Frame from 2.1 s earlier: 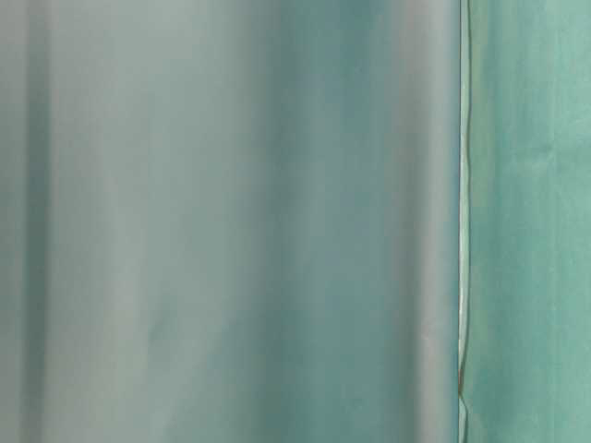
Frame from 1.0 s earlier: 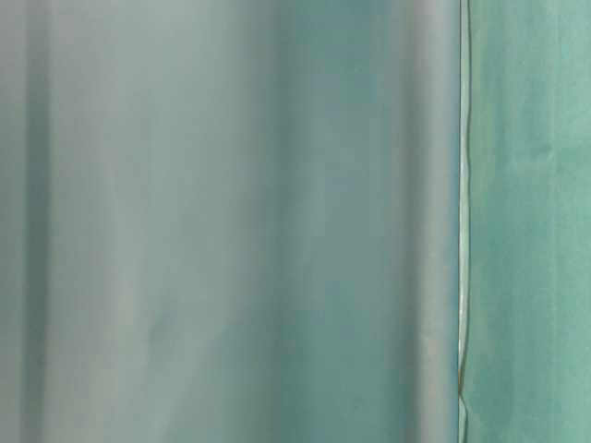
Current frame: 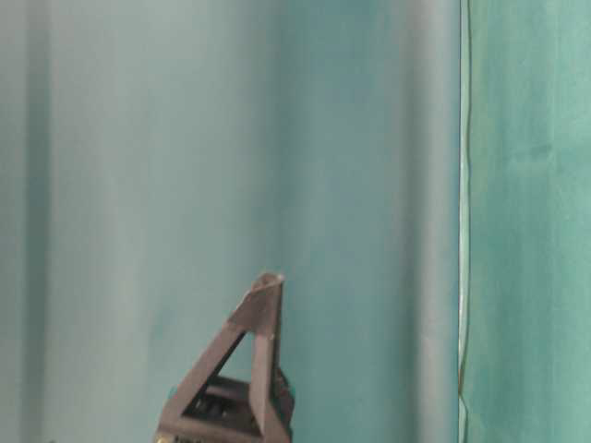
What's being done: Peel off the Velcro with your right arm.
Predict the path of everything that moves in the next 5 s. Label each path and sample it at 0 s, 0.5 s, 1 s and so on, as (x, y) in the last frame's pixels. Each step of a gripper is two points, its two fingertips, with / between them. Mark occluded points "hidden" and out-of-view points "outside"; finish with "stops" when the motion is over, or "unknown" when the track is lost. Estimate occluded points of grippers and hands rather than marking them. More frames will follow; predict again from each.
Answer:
black Velcro strap: hidden hidden hidden hidden hidden hidden hidden hidden (503, 222) (386, 233) (320, 227)
left gripper: (277, 277)/(268, 274) (383, 263)/(373, 254) (481, 259)/(470, 248) (565, 252)/(554, 241) outside outside outside outside (515, 252)/(509, 243) (400, 263)/(394, 254) (332, 252)/(332, 247)

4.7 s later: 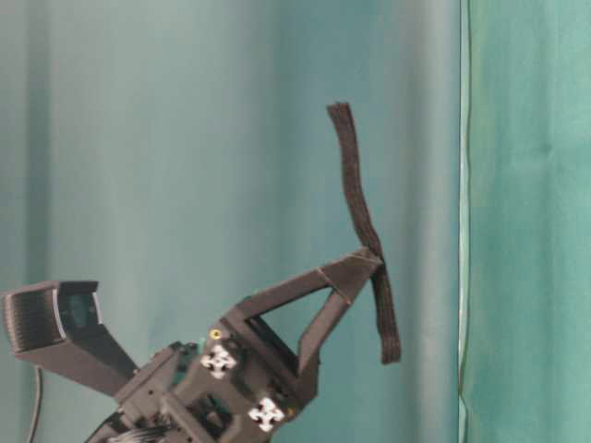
black Velcro strap: (366, 232) (285, 224) (247, 256) (215, 282) (216, 283) (217, 283) (220, 285) (224, 287) (225, 288) (228, 289) (231, 290)
left gripper: (380, 262)/(374, 253) (296, 244)/(301, 242) (250, 272)/(257, 272) (211, 295)/(222, 297) (213, 296)/(223, 298) (214, 297)/(224, 299) (217, 298)/(227, 300) (221, 299)/(232, 302) (224, 301)/(234, 303) (226, 302)/(236, 305) (229, 302)/(239, 305)
right gripper: outside outside outside (127, 53)/(166, 18) (141, 108)/(181, 83) (157, 158)/(197, 141) (159, 166)/(196, 152) (163, 174)/(197, 162) (167, 177)/(202, 166) (170, 173)/(209, 163) (171, 168)/(214, 158)

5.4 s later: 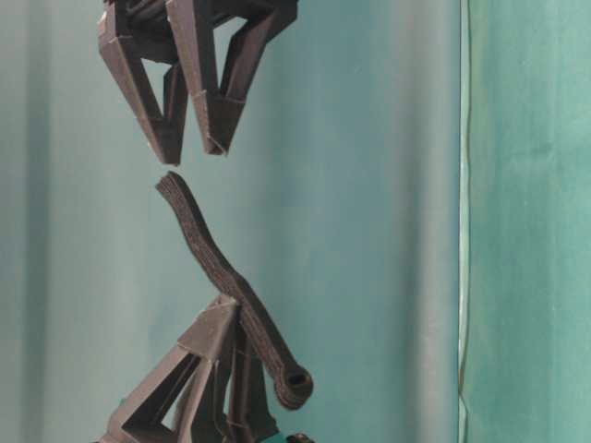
black Velcro strap: (235, 290) (235, 290) (235, 290) (235, 290) (235, 291) (235, 291) (236, 290) (234, 288) (229, 286) (222, 279) (217, 278)
left gripper: (233, 301)/(243, 305) (233, 301)/(243, 305) (233, 301)/(243, 305) (233, 301)/(243, 305) (235, 302)/(244, 305) (234, 301)/(244, 305) (234, 302)/(244, 305) (231, 300)/(241, 303) (226, 298)/(237, 301) (218, 294)/(228, 297) (206, 291)/(218, 294)
right gripper: (171, 164)/(216, 153) (168, 168)/(212, 158) (170, 175)/(211, 166) (173, 175)/(202, 168) (175, 175)/(188, 171) (175, 175)/(185, 172) (178, 173)/(187, 172) (193, 176)/(201, 176) (205, 183)/(214, 183) (208, 206)/(218, 206) (222, 248)/(232, 249)

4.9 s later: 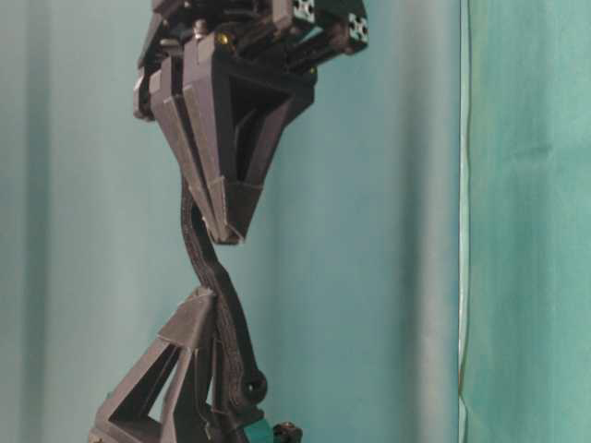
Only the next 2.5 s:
black Velcro strap: (218, 277) (212, 283) (211, 288) (219, 296) (224, 299) (230, 291)
left gripper: (209, 292)/(220, 294) (198, 290)/(210, 292) (191, 289)/(204, 290) (192, 287)/(206, 287) (197, 285)/(211, 286) (206, 292)/(221, 294)
right gripper: (220, 241)/(230, 242) (235, 268)/(246, 269) (256, 285)/(267, 286) (277, 321)/(288, 321) (304, 329)/(315, 328) (314, 296)/(325, 295)

